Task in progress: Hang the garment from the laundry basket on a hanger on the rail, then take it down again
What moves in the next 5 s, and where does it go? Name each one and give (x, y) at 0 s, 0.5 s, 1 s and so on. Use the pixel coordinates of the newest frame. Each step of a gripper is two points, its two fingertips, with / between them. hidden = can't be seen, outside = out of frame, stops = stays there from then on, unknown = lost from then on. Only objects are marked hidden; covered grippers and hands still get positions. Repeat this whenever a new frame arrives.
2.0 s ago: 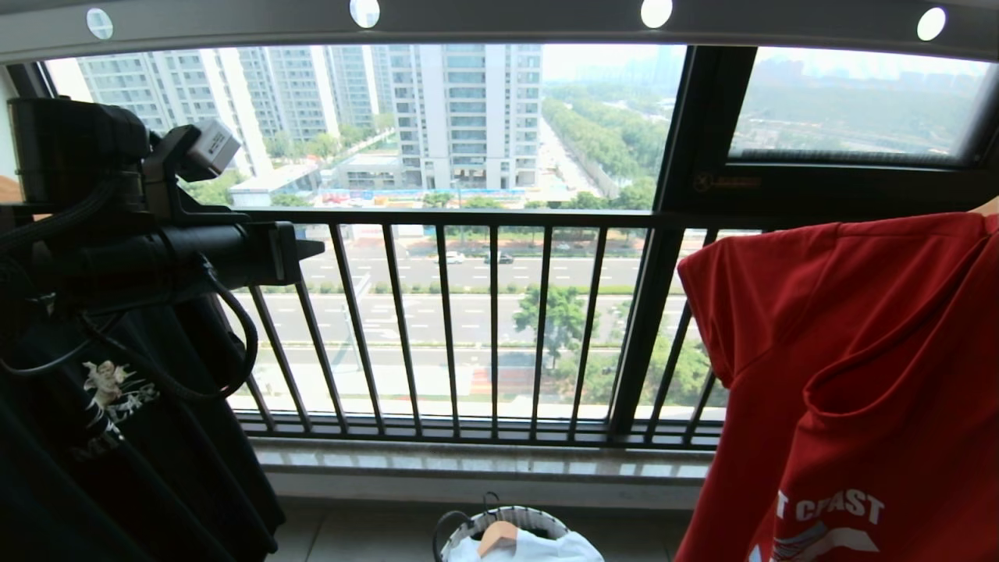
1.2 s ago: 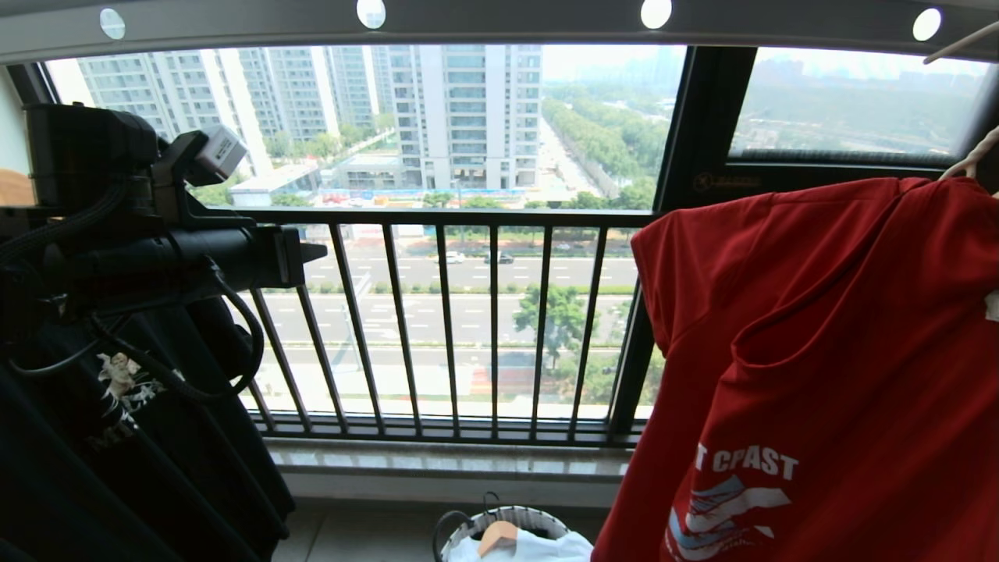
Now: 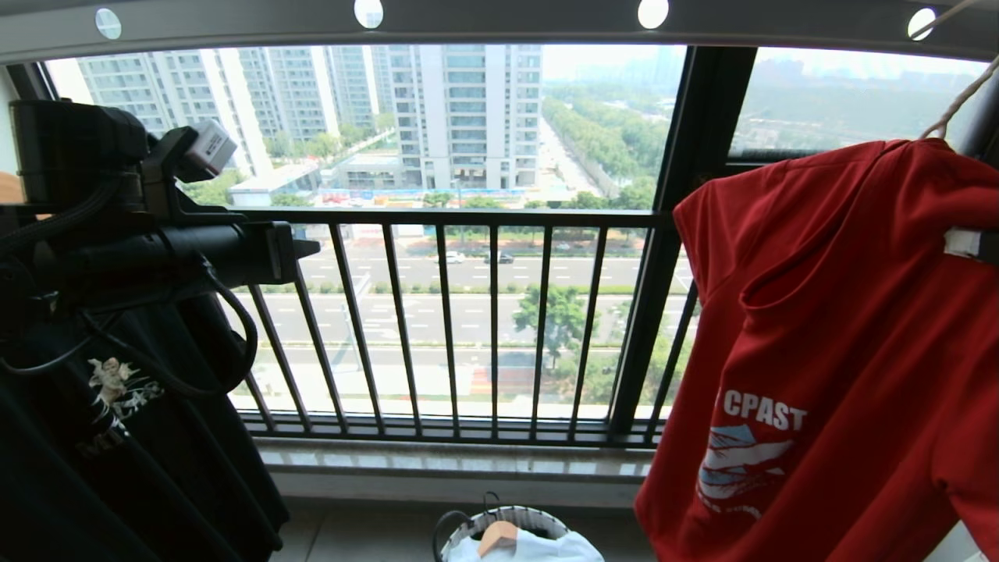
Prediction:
red T-shirt: (840, 359) (835, 378) (842, 403) (842, 406) (876, 437) (915, 481) (902, 471) (902, 457) (870, 438) (783, 407) (686, 380)
white wire hanger: (913, 156) (877, 200) (847, 244) (849, 260) (846, 361) (817, 513) (800, 505) (791, 518) (737, 494) (677, 454) (621, 418)
robot's left gripper: (317, 244)/(319, 244) (308, 238)/(310, 238) (306, 236)/(309, 236) (306, 236)/(309, 236) (306, 235)/(308, 235) (306, 236)/(308, 236) (309, 239)/(312, 239) (381, 279)/(383, 278) (485, 337)/(487, 336) (515, 333)/(516, 332) (510, 360)/(534, 340)
robot's right gripper: (948, 238)/(956, 238) (914, 264)/(922, 262) (898, 289)/(905, 288) (911, 283)/(917, 282) (997, 278)/outside outside outside outside (926, 281)/(930, 280) (785, 251)/(790, 250) (691, 223)/(695, 221)

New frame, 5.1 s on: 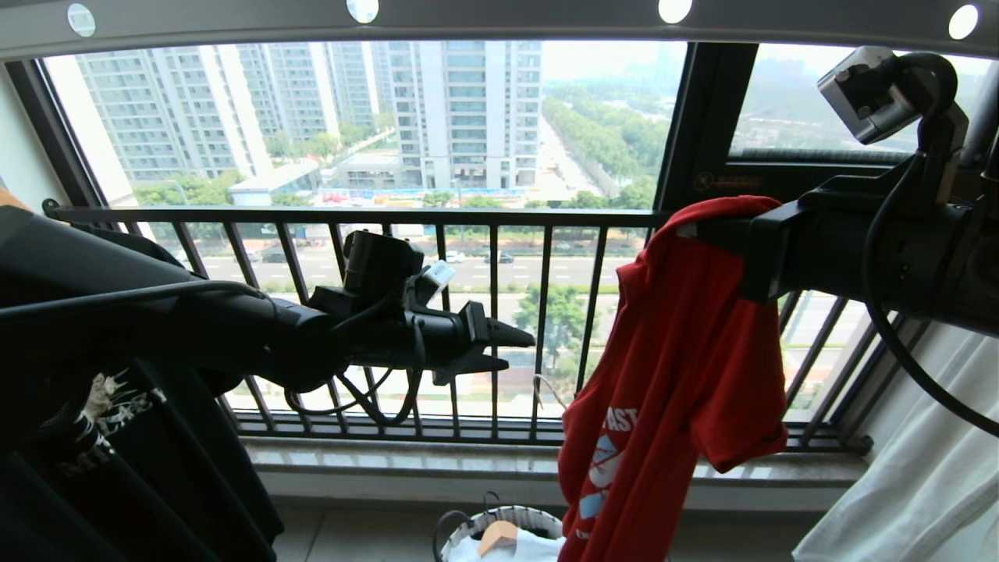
red T-shirt: (674, 378) (641, 371) (609, 367) (588, 359) (581, 359) (574, 360) (573, 367) (571, 373) (563, 386) (540, 415) (517, 444)
white wire hanger: (612, 414) (598, 407) (571, 400) (553, 389) (546, 389) (541, 387) (538, 372) (536, 357) (532, 346) (523, 345) (515, 344)
robot's left gripper: (508, 361)/(534, 338) (493, 368)/(523, 331) (492, 380)/(525, 339) (491, 377)/(524, 336) (491, 380)/(524, 338) (502, 363)/(511, 352) (502, 340)/(504, 338) (491, 303)/(493, 300) (483, 289)/(485, 286) (481, 295)/(482, 293) (481, 296)/(483, 294)
robot's right gripper: (682, 220)/(686, 218) (636, 209)/(640, 208) (607, 198)/(611, 197) (577, 186)/(581, 185) (567, 184)/(571, 182) (561, 185)/(565, 184) (563, 193)/(567, 192) (560, 208)/(564, 206) (567, 223)/(571, 221) (560, 233)/(577, 225) (545, 251)/(601, 224)

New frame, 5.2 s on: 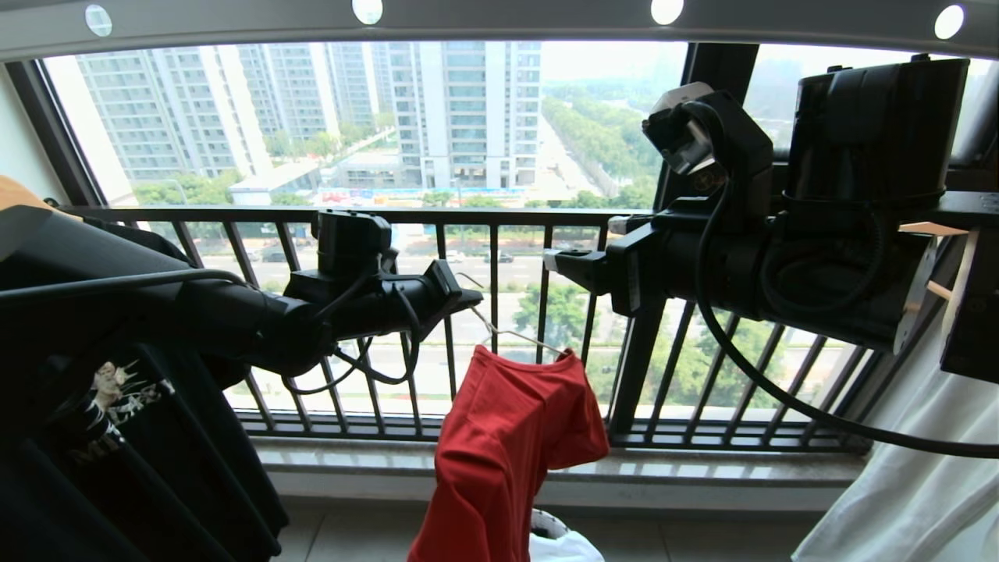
red T-shirt: (507, 456) (499, 457) (491, 457) (490, 463) (493, 473) (501, 476) (504, 476) (503, 473) (512, 462) (522, 451) (533, 446)
white wire hanger: (512, 343) (500, 342) (487, 341) (478, 337) (480, 339) (483, 342) (484, 342) (487, 339) (493, 333) (499, 328) (505, 328)
robot's left gripper: (481, 296)/(483, 294) (477, 295)/(479, 293) (471, 294)/(473, 292) (461, 291)/(464, 290) (463, 284)/(466, 284) (466, 287)/(469, 286) (465, 286)/(468, 285) (461, 276)/(464, 275) (457, 268)/(460, 267) (467, 271)/(470, 271) (465, 265)/(468, 264)
robot's right gripper: (549, 254)/(613, 223) (580, 286)/(638, 259) (603, 298)/(604, 297) (555, 308)/(557, 307) (527, 335)/(542, 326) (483, 388)/(532, 349) (465, 414)/(526, 361) (468, 422)/(531, 365) (490, 417)/(549, 361) (502, 415)/(552, 353) (512, 398)/(545, 358)

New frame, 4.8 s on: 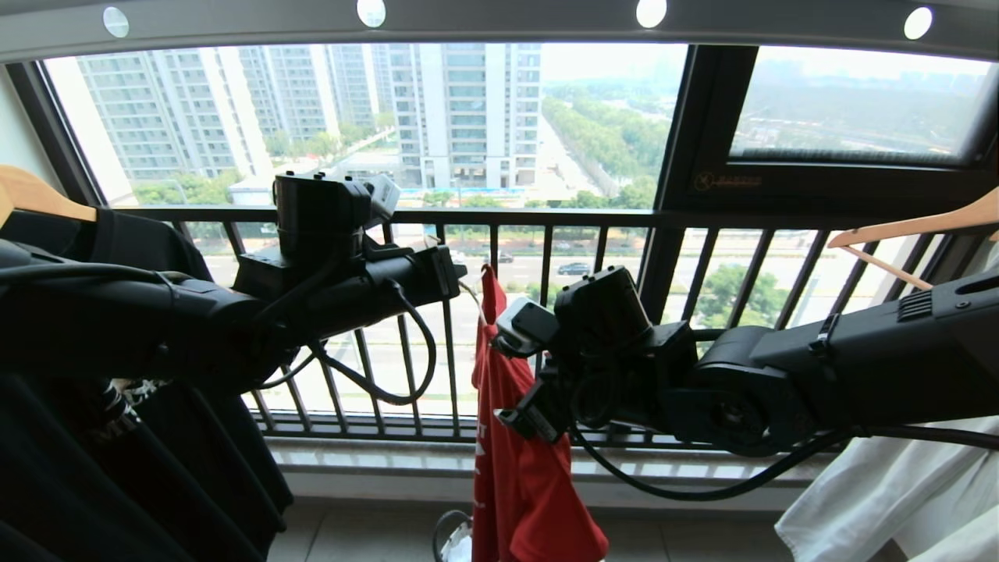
red T-shirt: (528, 445) (541, 448) (554, 451) (545, 456) (523, 461) (545, 448) (589, 441) (639, 435) (688, 430) (721, 415) (725, 400)
white wire hanger: (503, 325) (508, 333) (513, 340) (506, 345) (492, 347) (515, 331) (559, 311) (608, 289) (657, 268) (688, 236) (708, 197)
robot's left gripper: (465, 267)/(469, 266) (465, 266)/(469, 265) (468, 271)/(471, 270) (457, 275)/(482, 268) (446, 285)/(494, 277) (440, 286)/(498, 276) (451, 278)/(488, 271) (463, 263)/(466, 263) (454, 259)/(456, 258) (451, 264)/(453, 264) (449, 275)/(451, 274)
robot's right gripper: (503, 409)/(551, 352) (528, 381)/(535, 372) (539, 388)/(548, 378) (541, 389)/(545, 384) (542, 386)/(546, 381) (558, 370)/(562, 366) (592, 381)/(596, 377) (668, 382)/(673, 378) (741, 356)/(746, 352) (789, 338)/(795, 333) (816, 315)/(822, 309)

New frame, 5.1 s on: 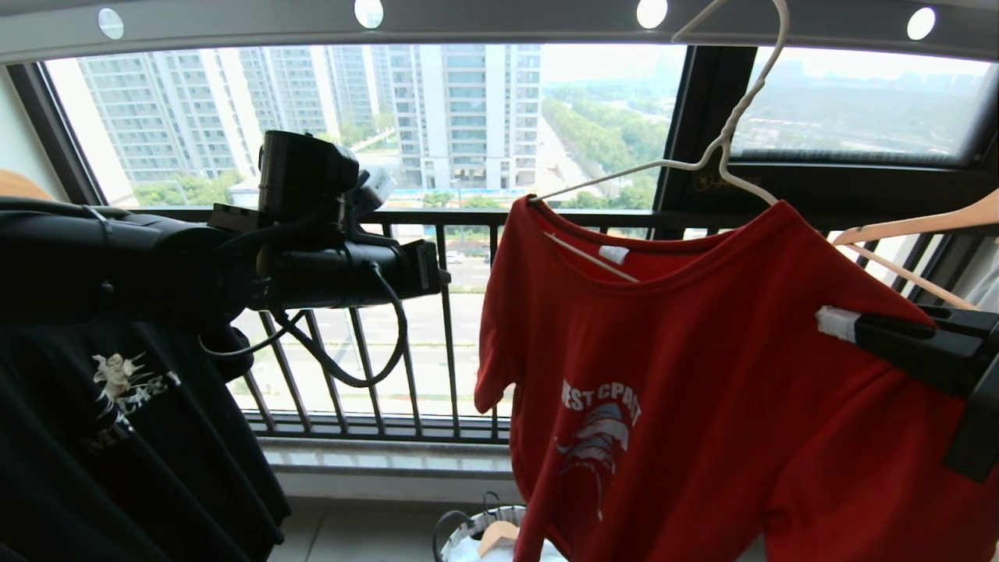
red T-shirt: (726, 398) (710, 376) (696, 360) (675, 366) (639, 376) (652, 380) (676, 383) (647, 378) (657, 378) (698, 378) (680, 389)
white wire hanger: (710, 192) (690, 171) (671, 161) (650, 176) (619, 185) (629, 189) (652, 195) (642, 195) (645, 194) (667, 192) (649, 194)
robot's left gripper: (449, 275)/(451, 275) (448, 274)/(450, 273) (444, 266)/(446, 266) (441, 259)/(443, 259) (435, 248)/(437, 247) (434, 245)/(436, 244) (436, 246)/(438, 245) (442, 245)/(444, 245) (447, 242)/(449, 241) (450, 240)/(453, 239) (443, 257)/(482, 246)
robot's right gripper: (821, 309)/(827, 303) (806, 286)/(813, 281) (777, 249)/(784, 245) (737, 270)/(744, 265) (689, 291)/(695, 287) (691, 295)/(737, 262) (818, 282)/(897, 225) (966, 290)/outside (983, 294)/(985, 293) (976, 293)/(978, 292) (963, 265)/(965, 264)

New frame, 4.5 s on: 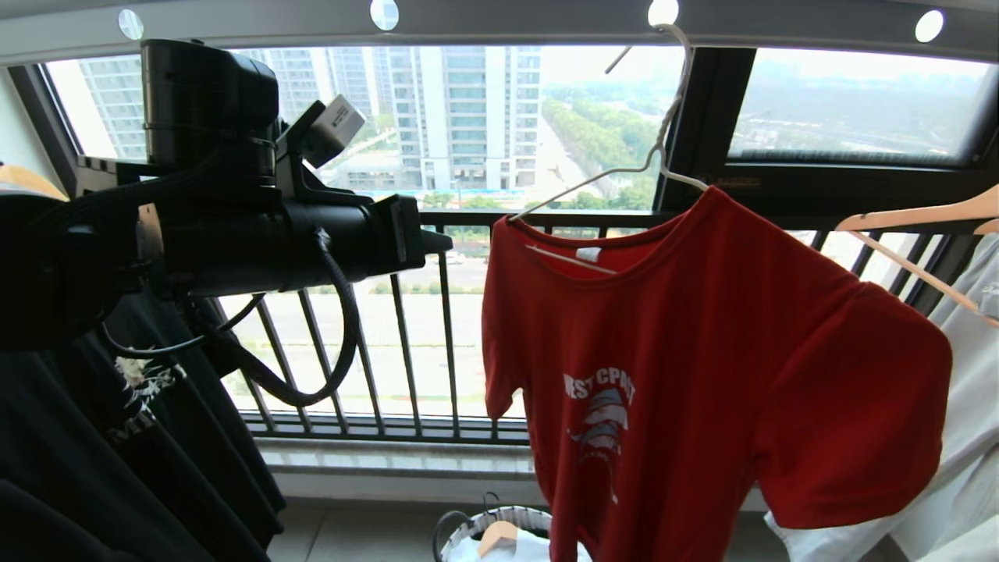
red T-shirt: (699, 378) (681, 388) (663, 398) (700, 406) (674, 406) (640, 406) (639, 403) (649, 399) (662, 398) (676, 398) (682, 396)
white wire hanger: (668, 192) (650, 194) (632, 195) (654, 202) (648, 200) (640, 193) (635, 190) (631, 188) stops
robot's left gripper: (450, 240)/(452, 239) (444, 256)/(481, 246) (440, 259)/(475, 249) (437, 241)/(439, 241) (439, 246)/(441, 245) (431, 239)/(433, 239) (425, 233)/(427, 232) (430, 237)/(432, 237) (474, 237)/(495, 227) (491, 223)/(534, 206) (491, 223)/(545, 210)
robot's right gripper: (976, 294)/(978, 293) (965, 269)/(967, 268) (848, 214)/(850, 213) (719, 174)/(760, 158) (626, 160)/(709, 133) (552, 149)/(648, 129) (591, 155)/(604, 153) (598, 155)/(604, 154) (595, 144)/(601, 143) stops

